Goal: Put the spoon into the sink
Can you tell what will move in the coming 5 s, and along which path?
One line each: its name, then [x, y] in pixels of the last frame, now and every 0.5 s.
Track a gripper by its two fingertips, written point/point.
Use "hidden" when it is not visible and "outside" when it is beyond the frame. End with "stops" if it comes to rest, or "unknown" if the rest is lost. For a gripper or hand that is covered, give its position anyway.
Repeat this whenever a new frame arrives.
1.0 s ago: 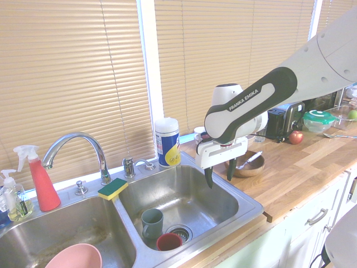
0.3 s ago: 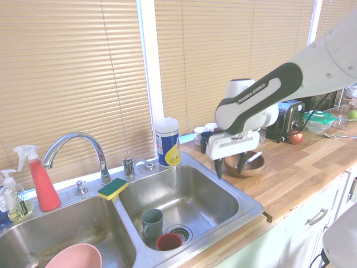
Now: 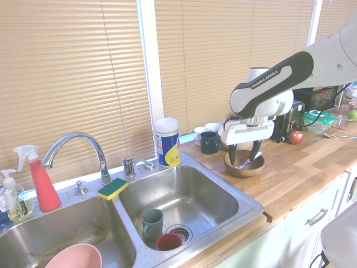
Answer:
metal spoon with white handle: [249, 160] [249, 160] [249, 160] [249, 160] [248, 160] [246, 161] [248, 159] [248, 159] [251, 153] [232, 144] [216, 149]
white robot gripper with black fingers: [233, 166]/[250, 162] [229, 164]/[248, 163] [237, 164]/[257, 165] [239, 162]/[259, 164] [241, 162]/[259, 164] [244, 162]/[256, 164] [246, 162]/[251, 163] [246, 162]/[251, 163] [250, 156]/[253, 156] [231, 145]/[235, 145] [215, 148]/[219, 148]

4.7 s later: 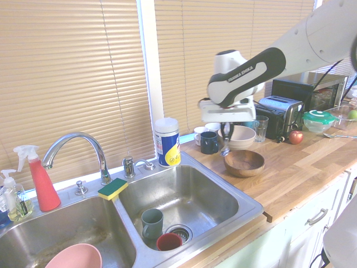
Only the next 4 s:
metal spoon with white handle: [226, 141] [212, 153] [200, 174] [193, 191] [192, 200] [190, 209] [188, 213] [186, 213] [184, 214]
white robot gripper with black fingers: [225, 141]/[229, 141] [210, 152]/[214, 151] [197, 170]/[201, 169] [190, 188]/[194, 185] [189, 198]/[193, 195] [189, 209]/[192, 206] [187, 214]/[191, 210] [185, 214]/[188, 210] [182, 213]/[186, 210]

